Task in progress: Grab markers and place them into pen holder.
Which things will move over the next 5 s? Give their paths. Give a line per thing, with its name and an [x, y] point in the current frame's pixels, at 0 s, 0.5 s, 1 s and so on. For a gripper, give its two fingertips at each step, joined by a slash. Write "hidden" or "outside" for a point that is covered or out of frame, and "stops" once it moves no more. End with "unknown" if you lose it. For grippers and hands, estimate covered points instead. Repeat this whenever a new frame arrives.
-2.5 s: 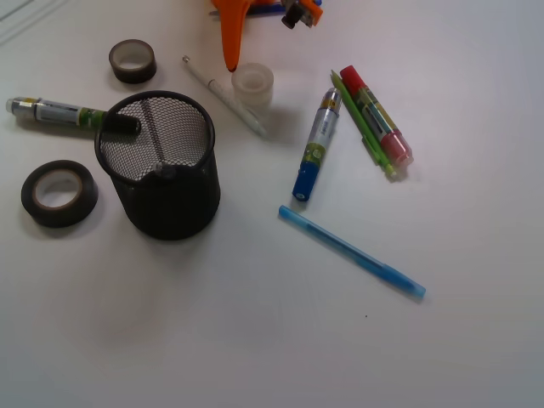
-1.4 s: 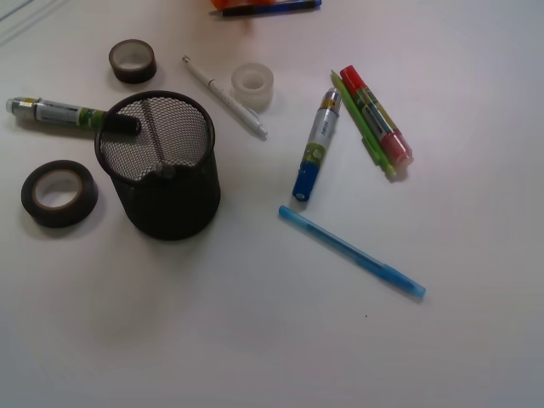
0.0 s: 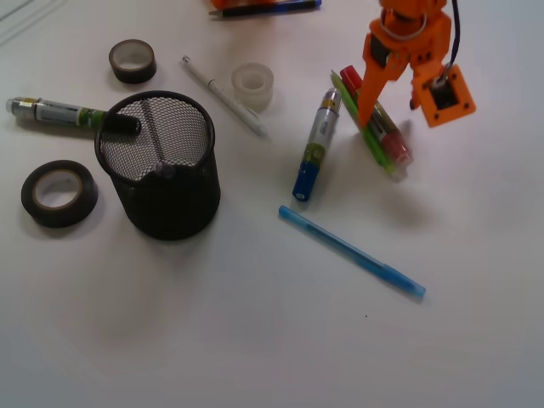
red marker: [377, 116] [390, 110] [398, 101] [390, 78] [340, 52] [159, 24] [159, 39] [143, 49] [163, 82] [159, 145] [158, 145]
green mechanical pencil: [364, 125] [385, 125] [402, 126] stops
orange gripper: [363, 127]/[413, 108] [382, 132]/[416, 116] [396, 131]/[417, 117] [388, 108]/[410, 95] [337, 81]/[363, 74] [140, 51]/[177, 56] [136, 62]/[173, 67] [112, 56]/[152, 68] [126, 71]/[182, 81] [134, 59]/[231, 86] [250, 69]/[330, 68]

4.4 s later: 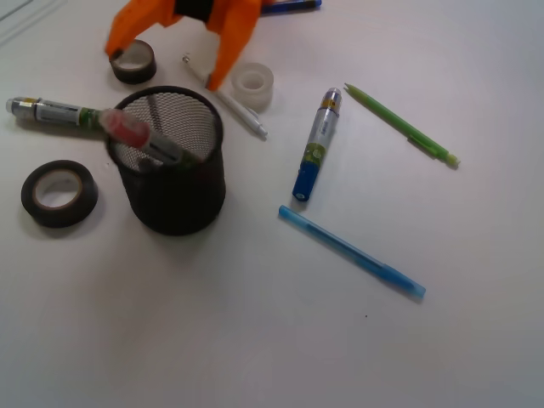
blue marker: [317, 145] [317, 145] [317, 145] [321, 146] [330, 151] [345, 147] [315, 66] [222, 27] [164, 44] [175, 64] [173, 97]
orange gripper: [111, 57]/[211, 89] [227, 67]/[310, 71] [293, 91]/[362, 82] [296, 129]/[350, 126] [313, 157]/[346, 155] [334, 166]/[359, 159] [296, 85]/[331, 75] [194, 29]/[237, 27] [131, 42]/[174, 44] [124, 39]/[174, 38] [83, 27]/[136, 32]

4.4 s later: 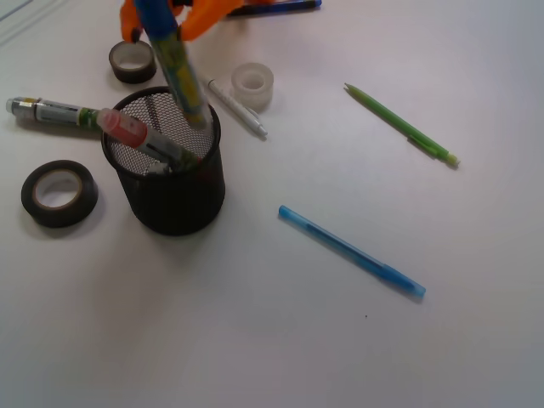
blue marker: [175, 58] [173, 90] [171, 123] [169, 149] stops
black marker: [73, 116] [73, 116] [73, 116] [73, 116] [73, 116] [73, 116] [74, 112] [82, 106] hidden [10, 19] hidden
orange gripper: [133, 42]/[181, 39] [92, 29]/[143, 33] [51, 17]/[106, 27] [18, 19]/[74, 29] [20, 74]/[71, 60] [34, 97]/[81, 79] [56, 120]/[92, 95] [72, 118]/[93, 99] [73, 107]/[90, 93] [24, 48]/[45, 43] outside

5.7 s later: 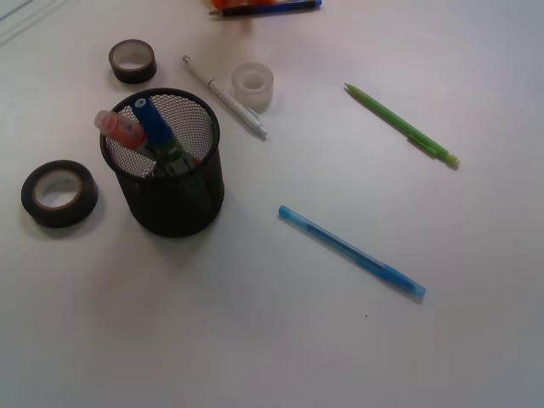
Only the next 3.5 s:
red marker: [155, 146] [155, 146] [155, 146] [153, 148] [144, 156] stops
blue marker: [169, 149] [169, 149] [169, 149] [168, 151] [161, 162] stops
black marker: hidden [200, 12] [180, 52] [170, 75] [160, 133] stops
orange gripper: outside [179, 8]/[221, 13] [158, 45]/[198, 47] [139, 55]/[188, 61] [81, 25]/[181, 59] outside outside [229, 64]/[231, 60]

